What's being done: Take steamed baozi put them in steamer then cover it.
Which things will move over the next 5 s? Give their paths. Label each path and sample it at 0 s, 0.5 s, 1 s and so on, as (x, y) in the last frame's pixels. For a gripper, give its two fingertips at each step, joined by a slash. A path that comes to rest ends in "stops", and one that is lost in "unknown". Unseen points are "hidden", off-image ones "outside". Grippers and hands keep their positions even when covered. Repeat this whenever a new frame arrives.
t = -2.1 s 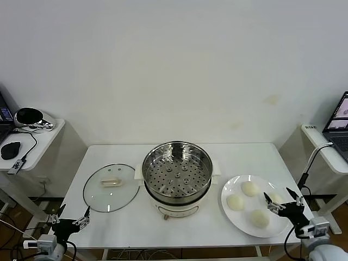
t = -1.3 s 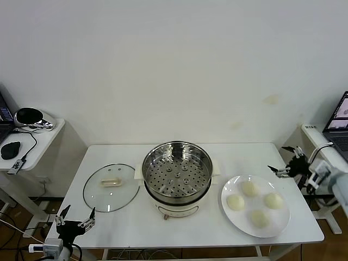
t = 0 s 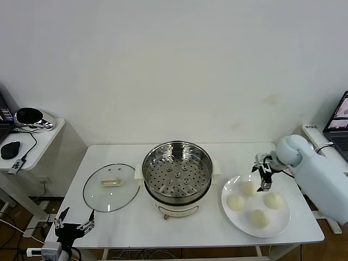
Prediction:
white baozi: (250, 189) (250, 189) (252, 185) (254, 182) (246, 167) (220, 137) (200, 139) (186, 146) (173, 152) (173, 156) (174, 157)
robot's right gripper: (252, 175)/(256, 193) (251, 179)/(255, 197) (250, 181)/(253, 195) (254, 177)/(256, 189) (246, 151)/(248, 163) (203, 127)/(209, 139) (173, 138)/(185, 146) (169, 145)/(182, 149) (166, 152)/(178, 155) (166, 153)/(181, 157) (169, 144)/(187, 152)

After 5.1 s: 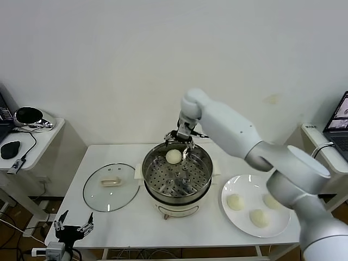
white baozi: (235, 202) (235, 202) (235, 202) (235, 202) (235, 202) (235, 202) (235, 202) (236, 201) (239, 193) (238, 166) (197, 151)
robot's left gripper: (69, 209)/(93, 210) (73, 205)/(97, 208) (74, 208)/(98, 211) (76, 211)/(100, 213) (76, 213)/(100, 215) (78, 213)/(101, 216) (78, 213)/(101, 216) (78, 214)/(101, 216) (81, 211)/(104, 214) (81, 206)/(104, 209) (75, 202)/(100, 204)
robot's right gripper: (171, 140)/(189, 149) (210, 126)/(221, 144) (244, 155)/(249, 175) (247, 180)/(251, 199) (242, 189)/(246, 208) (236, 191)/(240, 210) (236, 193)/(240, 211) (235, 196)/(238, 208) (247, 185)/(249, 197) (230, 152)/(232, 164) (189, 145)/(192, 156)

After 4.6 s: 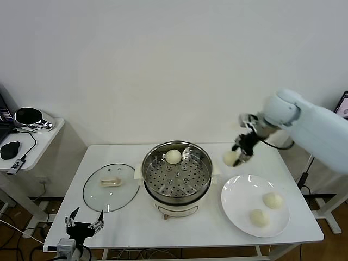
white baozi: (232, 158) (189, 150) (164, 164) (161, 169) (159, 173) stops
robot's left gripper: (79, 205)/(103, 208) (74, 201)/(99, 203) (78, 200)/(102, 202) (78, 201)/(102, 203) (77, 203)/(102, 204) (81, 203)/(105, 205) (82, 207)/(106, 209) (82, 210)/(106, 212) stops
robot's right gripper: (222, 148)/(225, 160) (183, 147)/(186, 158) (163, 163)/(166, 174) (159, 167)/(162, 180) (163, 156)/(167, 174) (205, 143)/(211, 162) (245, 172)/(251, 192) (257, 196)/(263, 217) (260, 206)/(266, 227) stops

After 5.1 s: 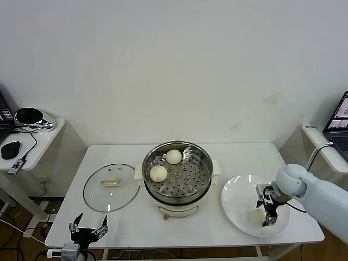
white baozi: (260, 217) (260, 216) (260, 200) (235, 170) (197, 150) (179, 159) (178, 169) (177, 179) (176, 188) stops
robot's left gripper: (84, 212)/(107, 214) (85, 212)/(108, 214) (86, 208)/(109, 210) (81, 204)/(105, 206) (78, 205)/(102, 207) (75, 205)/(100, 205) (76, 205)/(101, 206) (77, 206)/(101, 206) (77, 206)/(102, 206) (80, 206)/(104, 207) (85, 207)/(108, 210)
robot's right gripper: (259, 209)/(263, 225) (260, 208)/(264, 221) (258, 188)/(261, 201) (229, 156)/(233, 167) (186, 145)/(195, 152) (174, 164)/(185, 165) (171, 183)/(182, 181) (173, 190)/(184, 188) (166, 185)/(186, 184) (180, 164)/(202, 172) (232, 156)/(242, 176)

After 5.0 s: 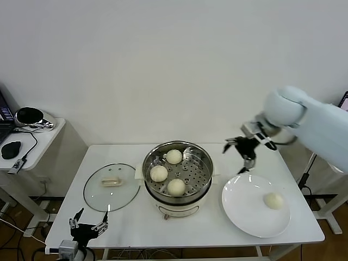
white baozi: (273, 201) (273, 201) (273, 201) (273, 201) (273, 201) (269, 194) (257, 178) (245, 162) (225, 158) (200, 162) (195, 165)
robot's left gripper: (85, 207)/(108, 210) (88, 211)/(112, 214) (89, 215)/(112, 218) (89, 216)/(112, 219) (89, 217)/(112, 220) (90, 216)/(112, 219) (90, 215)/(113, 218) (85, 209)/(108, 212) (82, 207)/(106, 209) stops
robot's right gripper: (232, 156)/(242, 176) (261, 176)/(265, 197) (270, 188)/(273, 207) (274, 188)/(278, 207) (273, 189)/(277, 208) (274, 194)/(277, 206) (276, 191)/(278, 200) (253, 161)/(255, 170) (215, 146)/(217, 155) (196, 156)/(198, 165) (196, 162)/(198, 170)

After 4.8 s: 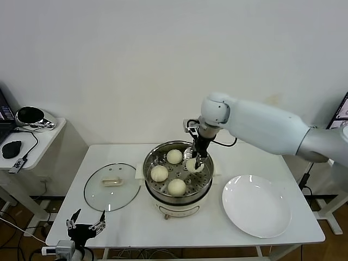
robot's left gripper: (81, 208)/(105, 209) (82, 209)/(106, 210) (82, 209)/(106, 210) (83, 211)/(106, 212) (79, 207)/(103, 207) (78, 200)/(102, 200) (68, 186)/(92, 192) (83, 168)/(96, 180) (98, 170)/(104, 183) (106, 171)/(111, 184) (107, 167)/(111, 181)
robot's right gripper: (195, 160)/(197, 168) (195, 163)/(197, 171) (197, 156)/(200, 173) (196, 134)/(196, 154) (221, 106)/(209, 125) (251, 119)/(231, 127) (274, 167)/(254, 166) (284, 185)/(264, 181) (295, 190)/(274, 185) (298, 193)/(276, 188) (300, 196)/(278, 191)

